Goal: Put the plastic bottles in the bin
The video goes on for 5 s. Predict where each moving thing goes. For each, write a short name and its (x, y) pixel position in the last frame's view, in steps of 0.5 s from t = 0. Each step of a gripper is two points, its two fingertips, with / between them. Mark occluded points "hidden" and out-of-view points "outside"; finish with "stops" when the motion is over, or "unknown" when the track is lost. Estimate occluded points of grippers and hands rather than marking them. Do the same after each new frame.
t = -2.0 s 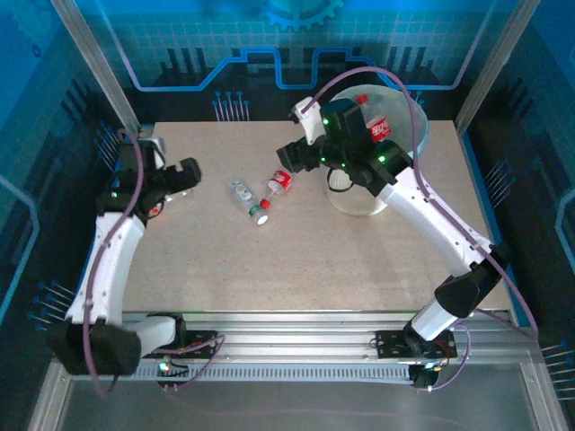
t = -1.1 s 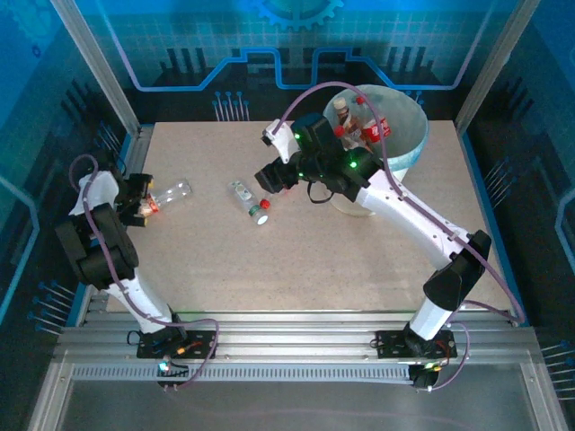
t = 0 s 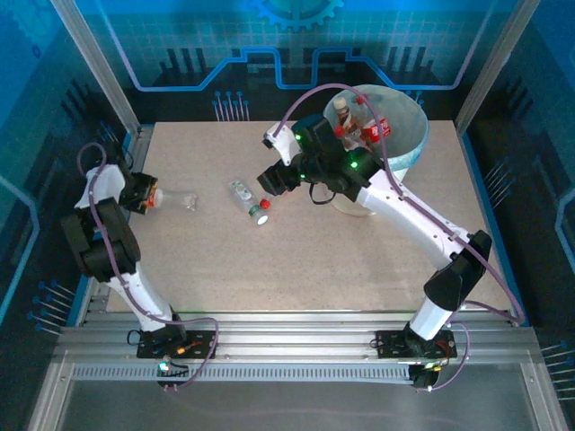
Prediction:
clear bottle with orange label: (164, 198) (218, 151) (276, 178) (288, 189) (288, 187) (339, 111) (357, 113) (361, 119) (364, 120) (365, 124) (364, 129)
robot's left gripper: (147, 207)/(153, 190) (206, 146)/(222, 141) (274, 163)/(283, 176) (291, 176)/(297, 191) (291, 174)/(297, 195) (245, 138)/(270, 170) (228, 140)/(258, 169) (227, 143)/(257, 170) (229, 143)/(260, 168) stops
robot's right gripper: (263, 177)/(282, 159) (303, 141)/(323, 127) (295, 152)/(304, 133) (279, 157)/(283, 145) (279, 153)/(280, 148) (326, 83)/(337, 75) (340, 71)/(350, 64) (364, 107)/(373, 103) (377, 105)/(390, 101) (353, 101)/(376, 95) (348, 103)/(360, 100)

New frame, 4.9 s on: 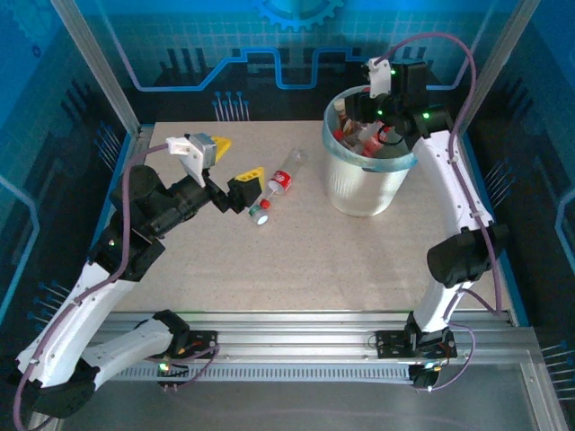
clear bottle with red Coca-Cola label: (284, 177) (284, 177) (284, 177) (284, 177) (284, 177) (284, 177) (277, 177) (258, 176) (237, 180) (235, 179) (245, 180)
robot's left gripper: (231, 142)/(262, 168) (234, 144)/(266, 164) (190, 142)/(225, 138) (176, 173)/(208, 161) (171, 177)/(204, 165) (167, 176)/(200, 164) (170, 176)/(202, 164) (209, 173)/(233, 161) (226, 176)/(245, 163) (229, 168)/(240, 162) (249, 168)/(263, 182)
robot's right gripper: (348, 102)/(362, 99) (343, 111)/(354, 109) (298, 109)/(318, 100) (252, 170)/(275, 161) (256, 181)/(284, 177) (270, 184)/(287, 184) (273, 180)/(287, 180) (257, 184)/(270, 181) (235, 204)/(247, 198) (235, 202)/(257, 188) (255, 160)/(277, 135)

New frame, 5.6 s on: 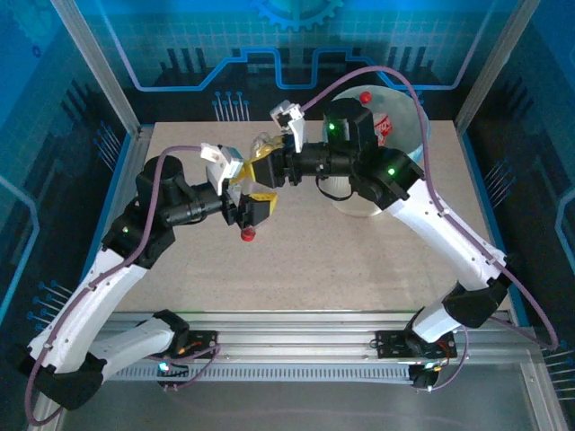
clear bottle with red Coca-Cola label: (258, 182) (361, 107) (375, 115) (382, 119) (383, 122) (383, 123) (385, 121) stops
robot's left gripper: (256, 167)/(276, 194) (218, 149)/(250, 174) (213, 152)/(247, 173) (211, 152)/(246, 172) (214, 154)/(248, 173) (214, 157)/(249, 175) (217, 157)/(252, 175) (194, 150)/(233, 159) (139, 175)/(178, 162) (150, 193)/(185, 178) (156, 193)/(191, 179)
robot's right gripper: (248, 167)/(258, 155) (341, 86)/(367, 78) (383, 93)/(413, 89) (380, 95)/(411, 92) (355, 102)/(381, 97) (366, 131)/(385, 130) (362, 119)/(391, 120) (318, 113)/(343, 109) (239, 188)/(263, 173) (227, 204)/(251, 188) (224, 201)/(243, 188)

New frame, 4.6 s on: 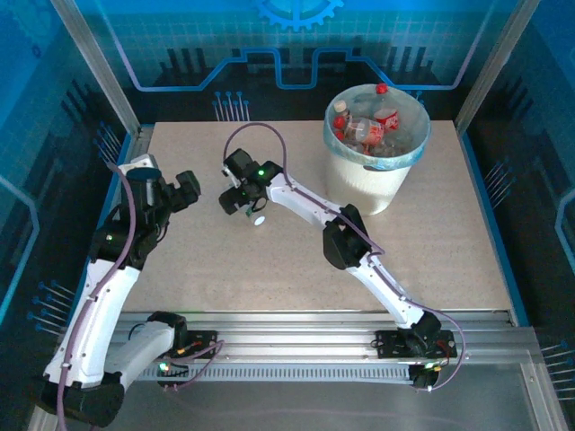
clear bottle with green label and white cap: (245, 202) (247, 201) (252, 179) (257, 157) (261, 136) (255, 149) (256, 157) (260, 169) (262, 173) (264, 175) (295, 152)
robot's left gripper: (152, 193)/(186, 178) (157, 193)/(191, 179) (158, 193)/(192, 179) (226, 166)/(252, 180) (265, 159)/(281, 183) (272, 153)/(281, 168) (269, 169)/(276, 182) (273, 184)/(278, 199) (276, 189)/(279, 204) (277, 192)/(281, 210) (282, 191)/(286, 209)
robot's right gripper: (229, 205)/(252, 190) (224, 201)/(242, 188) (222, 186)/(235, 177) (264, 70)/(281, 62) (247, 122)/(258, 113) (245, 134)/(251, 124) (250, 160)/(258, 139) (257, 181)/(264, 152) (262, 180)/(272, 145) (275, 187)/(286, 142) (261, 172)/(264, 147)

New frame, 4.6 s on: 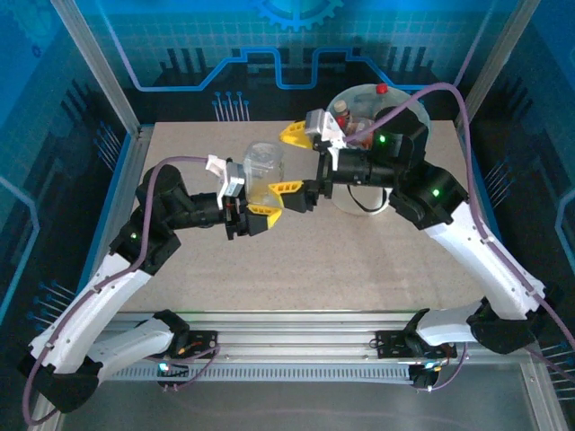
clear bottle with green label and white cap: (264, 176) (303, 146) (341, 117) (369, 99) (380, 100) (389, 102) (390, 109) (396, 116) (399, 118) stops
robot's left gripper: (278, 191)/(281, 210) (282, 190)/(286, 211) (257, 171)/(275, 209) (250, 174)/(273, 208) (256, 176)/(278, 210) (254, 174)/(276, 209) (252, 176)/(274, 210) (251, 177)/(274, 212) (251, 178)/(274, 212) (227, 165)/(259, 188) (153, 210)/(188, 200)
robot's right gripper: (272, 185)/(282, 140) (264, 172)/(266, 148) (285, 121)/(303, 100) (364, 55)/(388, 48) (383, 66)/(406, 59) (376, 73)/(406, 65) (366, 99)/(387, 94) (383, 104)/(403, 108) (379, 100)/(406, 108) (373, 89)/(411, 100) (383, 192)/(419, 189)

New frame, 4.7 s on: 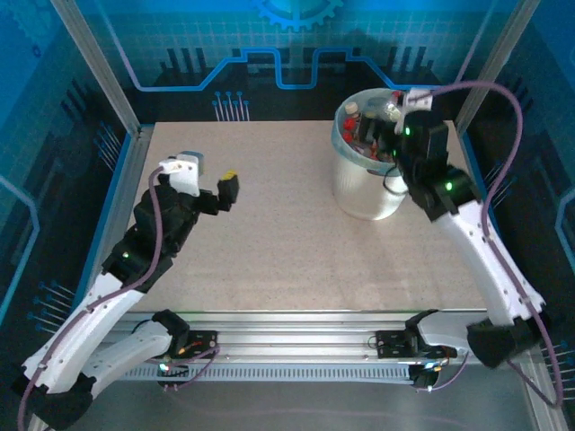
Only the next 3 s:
robot's left gripper: (191, 164)/(230, 171) (156, 220)/(190, 210) (164, 227)/(196, 218) (180, 215)/(211, 212) (183, 203)/(214, 202) stops
robot's right gripper: (371, 117)/(410, 120) (400, 205)/(436, 205) (394, 230)/(425, 232) (383, 215)/(410, 213) (382, 208)/(408, 205) (367, 200)/(396, 194) (368, 201)/(398, 196)

